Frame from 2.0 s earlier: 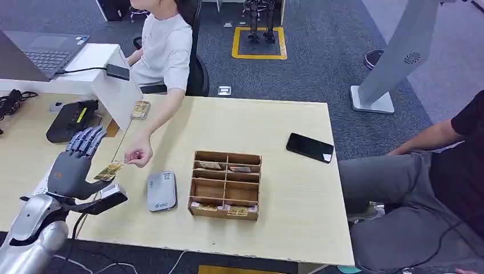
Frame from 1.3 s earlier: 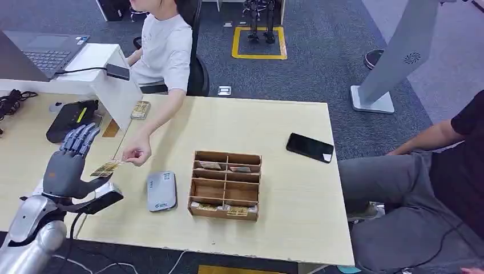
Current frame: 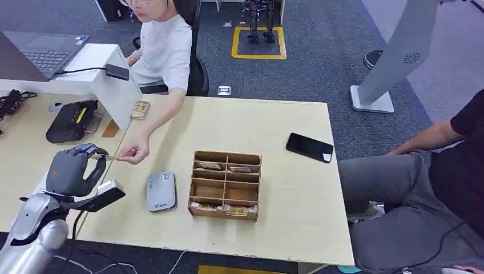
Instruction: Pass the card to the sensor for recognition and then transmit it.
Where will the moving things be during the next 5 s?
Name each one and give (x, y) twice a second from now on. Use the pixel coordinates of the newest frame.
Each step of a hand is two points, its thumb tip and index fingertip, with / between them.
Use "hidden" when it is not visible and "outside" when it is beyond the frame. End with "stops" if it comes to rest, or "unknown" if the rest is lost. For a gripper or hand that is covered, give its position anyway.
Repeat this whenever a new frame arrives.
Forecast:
gold card: (105, 157) (109, 159) (120, 164) (157, 179) (164, 179) (165, 179) (158, 185) (150, 184) (156, 182) (139, 147) (103, 91)
gold card: (140, 109) (140, 109) (140, 109) (140, 109) (140, 111) (139, 111) (133, 115) (134, 119) (141, 120) (142, 125) (140, 129)
gray card reader: (161, 191) (161, 191) (161, 191) (161, 191) (161, 191) (161, 191) (161, 191) (161, 194) (169, 193) (175, 193) (175, 192)
white computer mouse: hidden hidden (447, 250) (427, 247) (406, 250) (402, 260) hidden hidden hidden hidden (439, 211)
robot hand: (103, 159)/(107, 154) (105, 160)/(109, 154) (115, 165)/(118, 158) (155, 182)/(154, 173) (160, 182)/(157, 172) (162, 181)/(158, 171) (155, 187)/(151, 177) (150, 188)/(144, 179) (156, 185)/(149, 176) (137, 149)/(132, 141) (99, 93)/(99, 85)
middle human hand: (121, 159)/(118, 157) (125, 143)/(122, 145) (130, 128)/(126, 134) (136, 117)/(132, 125) (137, 117)/(135, 123) (135, 117)/(131, 124) (137, 116)/(132, 121) (138, 112)/(135, 117) (141, 108)/(135, 113) (143, 106)/(137, 112) (147, 103)/(142, 108)
human hand on the right: outside outside (448, 240)/(427, 252) (428, 239)/(409, 251) (407, 242)/(392, 256) (401, 255)/(389, 267) (397, 268)/(393, 273) (399, 266)/(394, 273) outside outside (443, 211)/(427, 210)

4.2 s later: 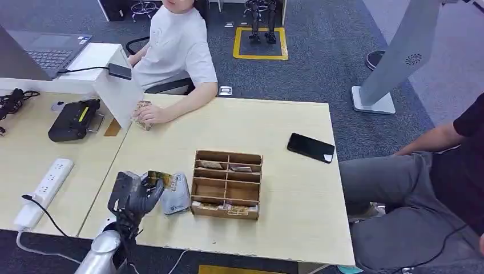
gold card: (160, 180) (124, 124) (88, 68) (105, 91) (116, 98) (141, 126) (140, 130) stops
gold card: (142, 122) (141, 126) (140, 131) stops
white computer mouse: hidden hidden (439, 211) (426, 211) (431, 216) (482, 190) (470, 192) (446, 194) (424, 197) (418, 199) (418, 202)
robot hand: (160, 182)/(152, 175) (122, 127)/(119, 119) (84, 71)/(86, 63) (103, 93)/(107, 86) (113, 103)/(117, 93) (135, 120)/(126, 70) (170, 189)/(175, 140) (197, 230)/(211, 187) (207, 230)/(223, 192) (211, 230)/(227, 192) (210, 227)/(227, 191)
middle human hand: (140, 108)/(134, 114) (144, 105)/(139, 111) (149, 101)/(144, 107) (119, 79)/(110, 96) (119, 95)/(118, 101) (141, 123)/(142, 129) (143, 123)/(138, 136) (144, 124)/(138, 139) (144, 124)/(140, 138) stops
human hand on the right: outside outside (443, 211)/(427, 210) (431, 212)/(411, 210) (434, 216)/(414, 214) (481, 188)/(467, 186) (469, 191)/(453, 187) (447, 193)/(430, 190) (427, 196)/(409, 193) (422, 199)/(404, 196) (422, 201)/(404, 199)

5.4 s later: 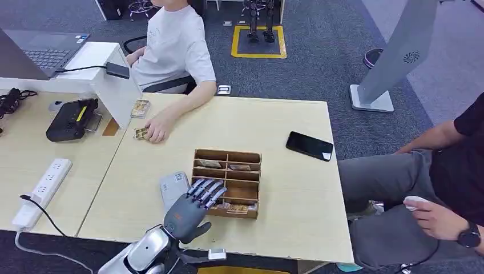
gold card: (143, 133) (139, 127) (139, 113) (140, 107) stops
gold card: (206, 207) (206, 207) (206, 207) (206, 207) (206, 207) (206, 207) (206, 207) (206, 207) (206, 208) (201, 199) (177, 165)
gold card: (143, 133) (139, 127) (139, 114) (140, 108) (140, 108) hidden hidden hidden hidden hidden hidden
white computer mouse: (418, 204) (415, 211) (416, 212) (421, 210) (426, 209) (432, 206) (430, 206) (430, 206) (439, 205) (453, 203) hidden
robot hand: (209, 224)/(226, 189) (206, 225)/(222, 189) (203, 226)/(219, 192) (202, 224)/(216, 189) (200, 219)/(211, 181) (202, 220)/(213, 180) (203, 220)/(213, 180) (205, 220)/(213, 184) (205, 215)/(212, 194) (197, 196)/(203, 189) (168, 155)/(176, 150)
middle human hand: (147, 126)/(145, 137) (141, 126)/(139, 132) (135, 118)/(132, 121) (134, 111)/(129, 115) (135, 109)/(127, 113) (135, 103)/(127, 107) (137, 102)/(128, 106) (138, 101)/(129, 107) stops
human hand on the right: (422, 203)/(405, 201) (419, 209)/(401, 210) (421, 210)/(402, 211) (426, 208)/(407, 209) (431, 206)/(412, 207) (438, 204)/(418, 203) (436, 204)/(416, 204) (437, 204)/(417, 205) (447, 202)/(426, 204) (463, 201)/(439, 201) outside

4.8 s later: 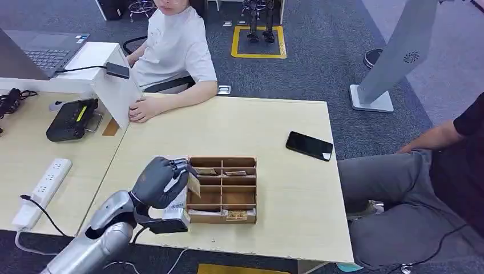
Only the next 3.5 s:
gold card: (193, 184) (154, 137) (142, 132) (136, 130) (139, 133) (134, 119) (131, 110) (131, 109)
white computer mouse: hidden (466, 237) (463, 245) (462, 250) (471, 253) hidden hidden hidden
robot hand: (186, 173)/(191, 168) (141, 126)/(153, 124) (134, 126)/(141, 120) (130, 128)/(134, 120) (134, 132)/(138, 120) (140, 148)/(131, 111) (115, 173)/(94, 133) outside
middle human hand: (138, 101)/(129, 107) (140, 104)/(135, 108) (139, 112)/(138, 128) (141, 123)/(139, 138) (146, 131)/(140, 140) (135, 119)/(132, 126) (134, 111)/(126, 120) (135, 110)/(128, 118)
human hand on the right: outside (474, 235)/(456, 238) (460, 237)/(453, 246) (452, 237)/(450, 250) (462, 241)/(463, 253) outside outside outside
human hand on the left: outside outside outside outside (125, 53)/(123, 58) (124, 34)/(121, 41) (128, 28)/(124, 34) (128, 27)/(125, 33)

